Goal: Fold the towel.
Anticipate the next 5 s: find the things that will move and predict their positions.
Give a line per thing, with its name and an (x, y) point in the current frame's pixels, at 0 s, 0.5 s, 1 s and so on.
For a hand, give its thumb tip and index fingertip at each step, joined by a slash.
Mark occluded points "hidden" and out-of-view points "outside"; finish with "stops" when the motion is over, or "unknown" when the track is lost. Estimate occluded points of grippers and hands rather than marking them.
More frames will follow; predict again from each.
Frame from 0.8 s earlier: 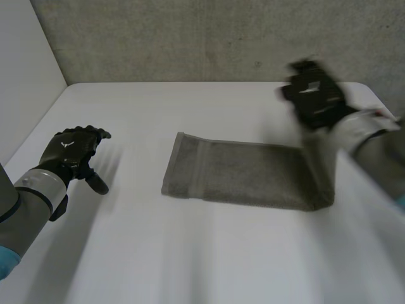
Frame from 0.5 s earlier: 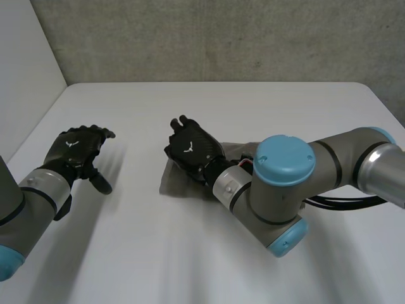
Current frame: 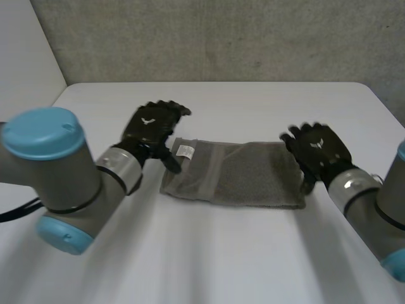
grey towel: (234, 174) (235, 174) (244, 179) (252, 183) (258, 187) (258, 187) (259, 186) (248, 185) (229, 184) (229, 187) (230, 188)
left robot hand: (178, 170)/(189, 113) (181, 196)/(186, 145) (169, 191)/(172, 139) (156, 186)/(157, 132) (148, 185)/(148, 130) (154, 193)/(155, 137) (153, 193)/(154, 137) (145, 185)/(142, 130) (148, 168)/(144, 111) (184, 179)/(185, 123) (204, 211)/(208, 160)
right robot hand: (305, 193)/(283, 137) (302, 208)/(289, 184) (270, 193)/(254, 168) (237, 178)/(220, 153) (242, 175)/(222, 146) (332, 212)/(315, 176) (336, 214)/(325, 189) (280, 194)/(266, 178) (216, 184)/(199, 149) (258, 184)/(244, 126) (261, 206)/(249, 157)

